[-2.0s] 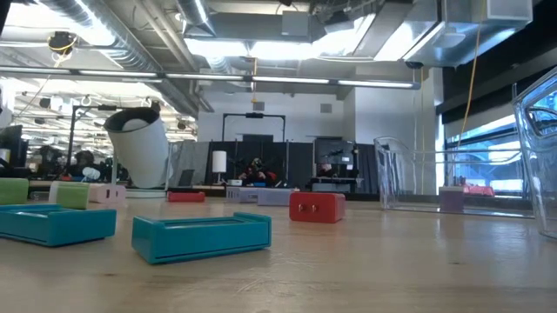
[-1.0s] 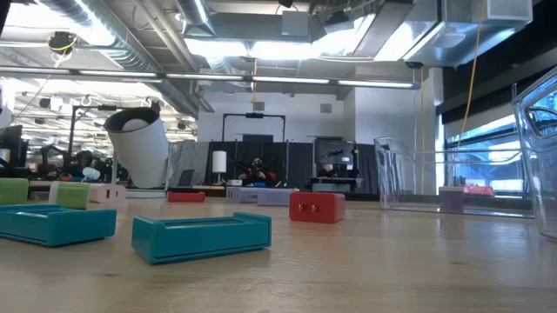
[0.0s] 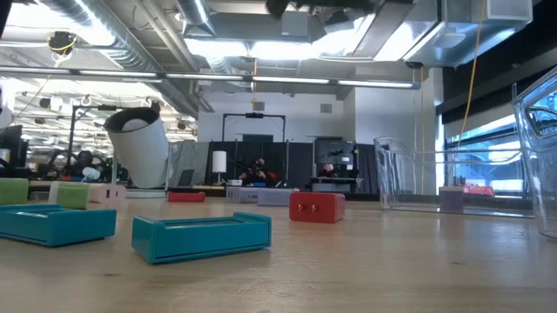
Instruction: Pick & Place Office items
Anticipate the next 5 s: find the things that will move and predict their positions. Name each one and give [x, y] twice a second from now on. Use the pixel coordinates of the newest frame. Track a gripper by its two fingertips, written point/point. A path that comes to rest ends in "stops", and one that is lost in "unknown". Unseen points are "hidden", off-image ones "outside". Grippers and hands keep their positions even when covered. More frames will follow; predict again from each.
red charger block: [317, 207] [317, 207] [317, 207] [317, 207] [317, 207] [317, 207] [310, 201] [293, 186] [275, 157] [263, 73] [297, 10]
robot's left gripper: [373, 8]/outside [325, 74]/[360, 43] [228, 119]/[239, 110] [164, 88]/[157, 89] [160, 30]/[161, 25] [156, 16]/[159, 9] [156, 16]/[160, 10] [157, 16]/[160, 10] [157, 16]/[160, 10] [157, 16]/[161, 10] [163, 13]/[170, 9]
robot's right gripper: outside outside/[508, 13] [423, 46]/[433, 78] [360, 97]/[378, 124] [301, 137]/[323, 169] [302, 185]/[315, 199] [307, 208]/[316, 213] [307, 212]/[316, 215] [268, 164]/[281, 178] [261, 78]/[277, 90] [292, 7]/[310, 22]

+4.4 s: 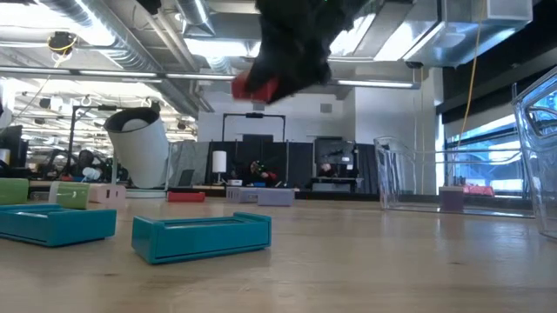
red charger block: [255, 88] [295, 12] [303, 1] [376, 21] [433, 59] [457, 126] [482, 169] [488, 181] [481, 182] [474, 192] [472, 197]
robot's left gripper: [157, 16]/[161, 10] [161, 14]/[168, 10] [176, 4]/[187, 0] outside [203, 10]/[220, 8] [217, 36]/[236, 33] [218, 38]/[237, 34] [218, 38]/[237, 34] [218, 38]/[237, 34] [218, 41]/[236, 36] [167, 66]/[180, 59]
robot's right gripper: [252, 92]/[269, 104] [285, 17]/[303, 31] outside/[317, 11] [360, 17]/[372, 30] [436, 58]/[441, 69] [453, 141]/[467, 143] [482, 178]/[499, 176] [489, 190]/[506, 186] [475, 187]/[494, 184] [466, 174]/[488, 173] [412, 93]/[430, 102]

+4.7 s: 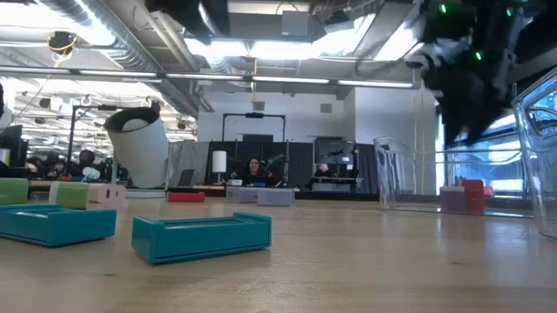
green and white charger: [69, 196] [61, 195] [53, 195] [48, 195] [48, 195] [152, 139] [256, 84] [323, 7] hidden hidden hidden
robot's left gripper: [210, 48]/[228, 40] [120, 100]/[127, 95] [76, 175]/[77, 181] [68, 207]/[66, 209] [64, 207]/[63, 209] [93, 196]/[94, 195] [262, 106]/[271, 96] outside outside outside outside
robot's right gripper: [447, 144]/[467, 146] [404, 77]/[422, 89] [402, 75]/[423, 89] [401, 74]/[424, 89] [401, 74]/[424, 89] [401, 74]/[423, 89] [402, 74]/[423, 89] [375, 36]/[380, 59] outside/[351, 1] outside outside

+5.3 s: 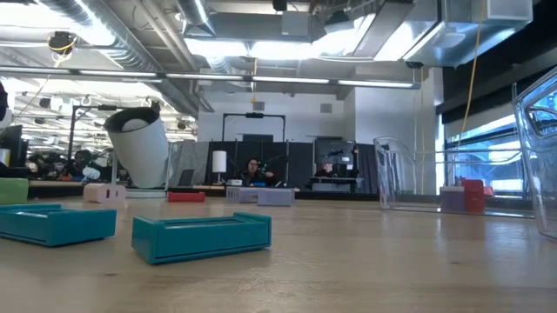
green and white charger: hidden hidden hidden hidden [450, 63] [482, 120] [510, 166] [509, 194] [512, 201] stops
robot's left gripper: outside outside outside outside [310, 12]/outside [306, 23]/outside [302, 26]/outside [301, 23]/outside [305, 21]/outside [148, 109]/[172, 101] [21, 135]/[35, 146]
robot's right gripper: outside outside outside outside [409, 22]/[407, 29] [467, 129]/[475, 134] [494, 172]/[505, 174] [487, 181]/[498, 182] [481, 179]/[494, 182] [460, 153]/[476, 161] [424, 105]/[441, 118]

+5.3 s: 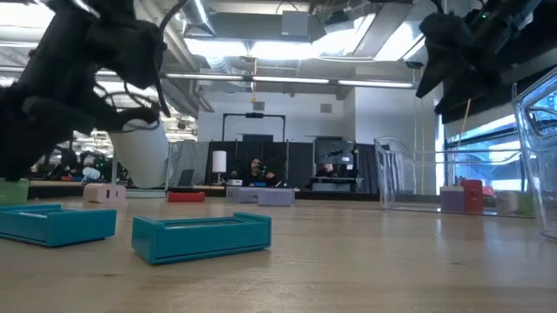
green and white charger: [10, 192] [104, 137] [199, 81] [294, 26] hidden hidden hidden hidden hidden [348, 2] [348, 4]
robot's left gripper: outside/[4, 179] outside [67, 194]/[78, 193] [293, 40]/[303, 28] outside outside [321, 8]/[330, 0] [324, 12]/[332, 7] [326, 15]/[333, 11] [325, 15]/[333, 11] [327, 10]/outside
robot's right gripper: [418, 98]/[436, 113] [417, 97]/[437, 113] [406, 89]/[424, 105] [386, 67]/[401, 87] [372, 42]/[385, 68] outside/[351, 32] outside/[332, 24] outside/[320, 19] outside/[316, 18] outside/[317, 12] outside/[318, 7]

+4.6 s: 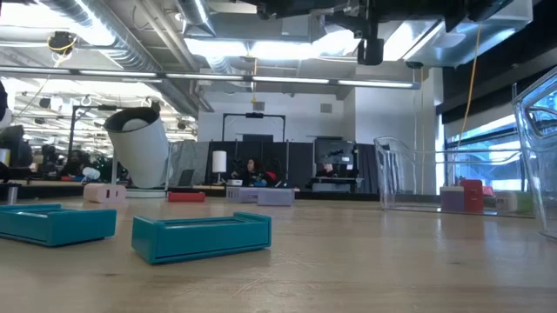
green and white charger: [515, 203] [515, 203] [515, 203] [515, 203] [515, 203] [515, 203] [515, 203] [515, 203] [515, 203] [525, 203] [535, 204]
green and white charger: [348, 2] [348, 4] [348, 6] [347, 9] [399, 45] [464, 107] [499, 149] [499, 166] [490, 171] [488, 186] [487, 200]
robot's left gripper: [325, 16]/[333, 11] [327, 9]/outside [313, 21]/[331, 3] [303, 21]/[325, 8] [299, 24]/[321, 13] [297, 32]/[320, 17] [296, 42]/[319, 27] [295, 43]/[318, 28] [295, 49]/[317, 35] [295, 52]/[318, 38] [279, 112]/[297, 103]
robot's right gripper: outside/[317, 11] outside/[318, 8] outside/[320, 20] [342, 4]/[342, 28] [385, 15]/[386, 37] [458, 115]/[470, 122] [489, 151]/[503, 155] [481, 165]/[495, 169] [475, 173]/[490, 175] [462, 169]/[480, 174] [436, 139]/[457, 150]

